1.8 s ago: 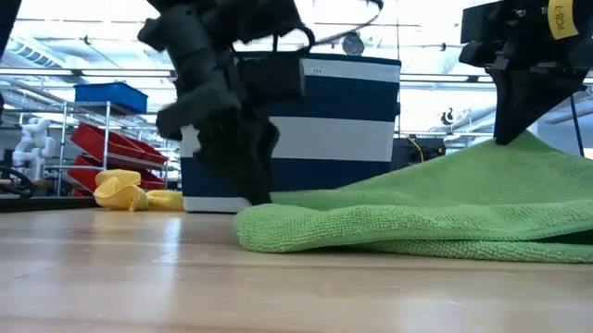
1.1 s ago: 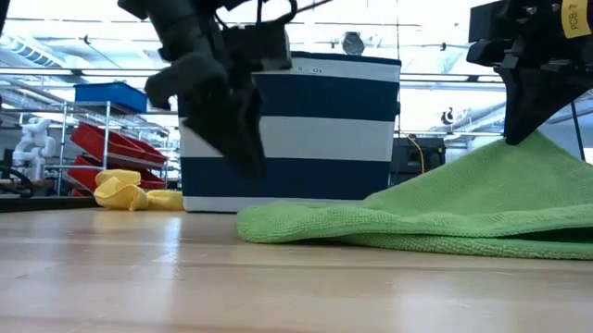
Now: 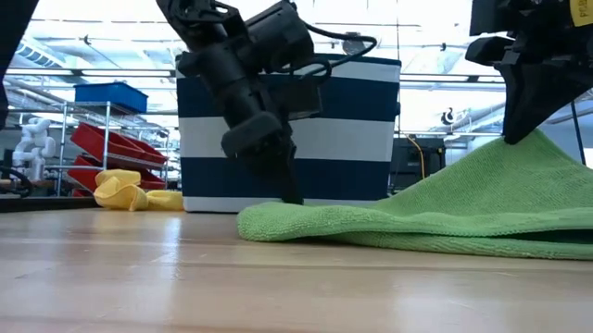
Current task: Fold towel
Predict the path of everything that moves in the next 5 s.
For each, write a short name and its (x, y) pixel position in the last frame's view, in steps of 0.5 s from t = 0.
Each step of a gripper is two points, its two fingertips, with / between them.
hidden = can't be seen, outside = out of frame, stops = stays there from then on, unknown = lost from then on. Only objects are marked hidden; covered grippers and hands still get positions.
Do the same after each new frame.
green towel: (456, 211) (453, 210) (451, 209) (443, 215) (434, 223) (434, 223) (434, 223) (433, 222) (430, 221) (421, 221) (412, 220)
robot's left gripper: (301, 200)/(299, 203) (299, 209)/(299, 211) (295, 219)/(295, 222) (286, 202)/(286, 206) (287, 196)/(286, 203) (314, 143)/(296, 137) (288, 194)/(271, 192) (291, 203)/(276, 203) (289, 213)/(276, 221) (311, 156)/(303, 165) (344, 155)/(333, 159)
robot's right gripper: (509, 140)/(509, 140) (509, 140)/(509, 140) (514, 141)/(513, 141) (508, 140)/(508, 140) (524, 144)/(510, 140) (556, 118)/(514, 122) outside/(555, 135) (584, 200)/(529, 195) (485, 148)/(445, 150) (495, 182)/(461, 181) (514, 218)/(482, 211)

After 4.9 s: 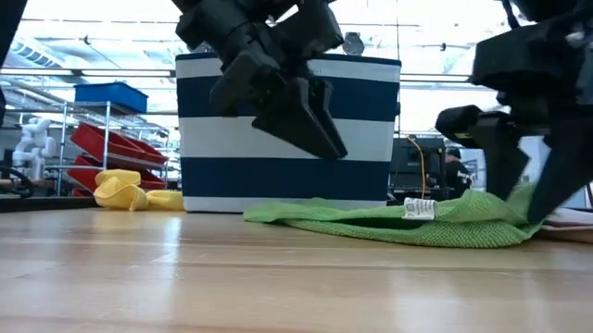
green towel: (414, 220) (405, 222) (396, 227) (394, 228) (391, 227) (381, 228) (372, 231) (372, 229) (397, 206) (438, 169) (441, 143)
robot's left gripper: (345, 147)/(334, 150) (333, 159)/(318, 162) (292, 182)/(268, 186) (309, 162)/(283, 164) (324, 149)/(291, 150) (329, 175)/(293, 179) (333, 220)/(298, 239) (329, 226)/(319, 231) (314, 184)/(313, 184) (378, 75)/(378, 75) (393, 62)/(393, 62)
robot's right gripper: (525, 220)/(491, 213) (496, 249)/(464, 243) (392, 168)/(361, 179) (529, 156)/(482, 159) (573, 235)/(520, 224) (517, 252)/(511, 250) (491, 246)/(490, 246) (496, 248)/(496, 247) outside outside (551, 87)/(551, 87)

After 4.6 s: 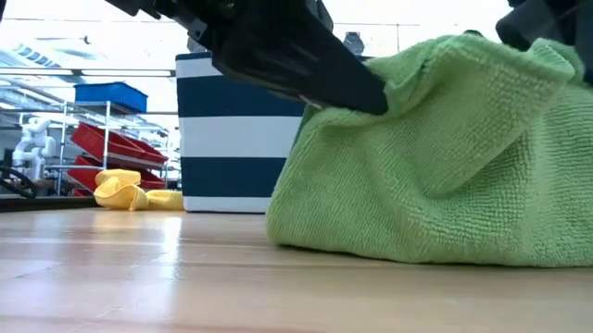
green towel: (447, 162) (440, 139) (424, 130) (400, 157) (383, 186) (372, 206) (371, 206) (372, 207) (380, 209) (388, 211) (393, 213)
robot's left gripper: (384, 81)/(384, 81) (390, 44)/(390, 44) outside (322, 78)/(322, 78) (322, 121)/(322, 121) (322, 177)/(313, 175) (336, 174)/(325, 171) (337, 174)/(327, 172) (339, 175)/(333, 175) (333, 124)/(334, 128) (331, 119)/(320, 113)
robot's right gripper: (580, 81)/(579, 81) (545, 75)/(545, 75) outside (460, 86)/(460, 86) (440, 135)/(439, 135) (432, 156)/(408, 156) (451, 127)/(419, 133) (453, 189)/(426, 189) (483, 241)/(457, 240) (486, 241)/(459, 240) (480, 193)/(455, 195)

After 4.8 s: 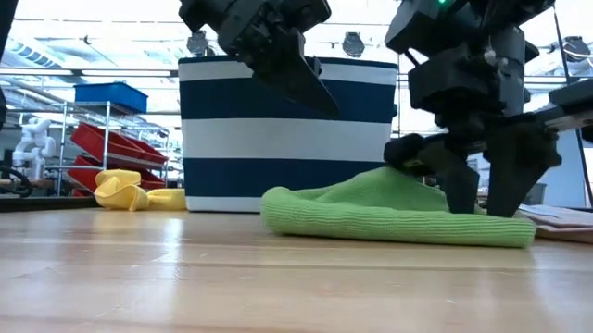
green towel: (393, 213) (393, 214) (393, 215) (392, 216) (388, 216) (419, 208) (458, 197) (498, 186) (526, 160) (522, 141) (524, 145)
robot's left gripper: (337, 107)/(331, 101) (339, 157)/(327, 153) (342, 176)/(328, 174) (341, 178)/(322, 176) (345, 211)/(328, 216) (354, 196)/(341, 200) (354, 192)/(343, 198) (354, 192)/(343, 198) (354, 192)/(342, 198) (357, 189)/(346, 196) (358, 189)/(347, 195)
robot's right gripper: (491, 233)/(464, 233) (488, 157)/(458, 162) (502, 164)/(439, 169) (506, 229)/(446, 224) (491, 254)/(441, 243) (461, 246)/(458, 245) (427, 158)/(426, 158) (514, 163)/(513, 163) (543, 119)/(543, 119) (526, 73)/(526, 73) (544, 81)/(544, 81)

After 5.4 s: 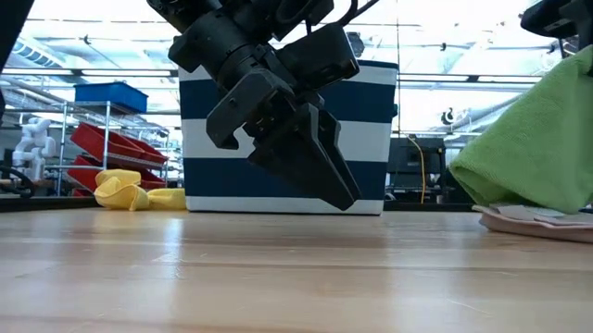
green towel: (547, 150) (556, 190) (565, 200) (573, 209) (572, 209) (570, 210) (544, 206) (526, 204) stops
pale pink towel: (552, 224) (555, 228) (563, 229) (569, 230) (569, 230) (569, 230) (559, 228) (547, 225) stops
robot's left gripper: (358, 189)/(348, 195) (359, 188)/(350, 193) (361, 186)/(352, 191) (361, 186)/(354, 189) (367, 181)/(361, 183) (369, 179)/(364, 181) (370, 179)/(363, 180) (369, 179)/(363, 181) (363, 184)/(356, 189) (340, 200)/(319, 211) (302, 223)/(276, 236)
robot's right gripper: outside outside outside outside outside outside outside/(588, 212) (549, 201)/(522, 176) (485, 130)/(462, 111) (448, 82)/(420, 72) outside

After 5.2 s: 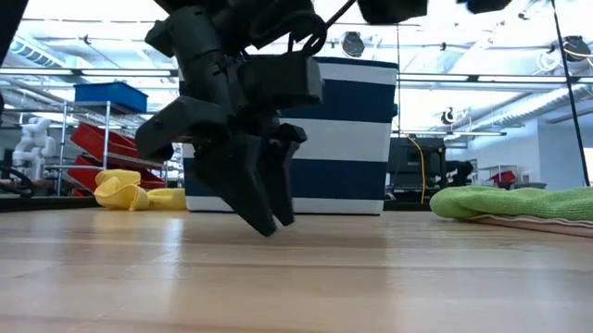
robot's left gripper: (290, 217)/(268, 226) (236, 207)/(218, 213) (228, 214)/(214, 217) (228, 159)/(217, 159) (160, 155)/(154, 160) (155, 151)/(160, 156) (127, 167)/(143, 167) (116, 184)/(136, 185) (131, 189)/(150, 190) (135, 197)/(136, 197) (122, 211)/(123, 211)
robot's right gripper: outside (408, 79)/(353, 85) (423, 113)/(367, 116) (424, 117)/(369, 120) (421, 113)/(367, 117) (415, 102)/(362, 108) (417, 101)/(363, 108) (419, 105)/(365, 110) (433, 106)/(374, 111) (435, 106)/(375, 111) (438, 114)/(378, 118)

